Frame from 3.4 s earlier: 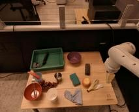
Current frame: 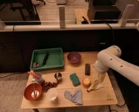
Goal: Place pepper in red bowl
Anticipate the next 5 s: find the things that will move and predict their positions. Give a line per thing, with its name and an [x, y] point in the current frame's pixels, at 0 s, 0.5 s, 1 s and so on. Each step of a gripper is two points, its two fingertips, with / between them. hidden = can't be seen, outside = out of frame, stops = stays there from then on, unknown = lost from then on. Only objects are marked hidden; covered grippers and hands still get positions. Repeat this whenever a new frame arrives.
robot's right gripper: [100, 80]/[91, 66] [99, 80]/[91, 66] [95, 77]/[86, 64] [81, 72]/[71, 60] [65, 71]/[54, 59] [50, 73]/[43, 59] [41, 74]/[36, 60] [37, 76]/[32, 62] [37, 77]/[32, 65] [32, 77]/[28, 65] [31, 78]/[27, 67]

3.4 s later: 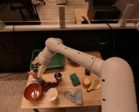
robot's right gripper: [38, 75]/[32, 62] [37, 77]/[32, 64] [33, 77]/[29, 65] [31, 78]/[27, 66] [31, 78]/[27, 68] [30, 79]/[27, 72] [33, 80]/[30, 68] [31, 76]/[28, 64] [30, 76]/[26, 64] [30, 76]/[27, 66] [29, 75]/[27, 68]

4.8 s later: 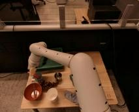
red chili pepper: [34, 75] [34, 73] [35, 72] [35, 70] [34, 69] [33, 69] [31, 74] [30, 78] [30, 80] stops
blue plastic cup: [38, 77] [39, 75] [39, 74] stops
robot's right gripper: [29, 76]/[27, 67] [29, 74]/[27, 69] [28, 72]/[28, 71] [28, 71]/[27, 70] [27, 68]/[27, 68] [25, 68]/[24, 67] [22, 72]/[22, 72] [18, 78]/[18, 77] [20, 80]/[19, 79] [20, 80]/[20, 79] [21, 80]/[21, 79]

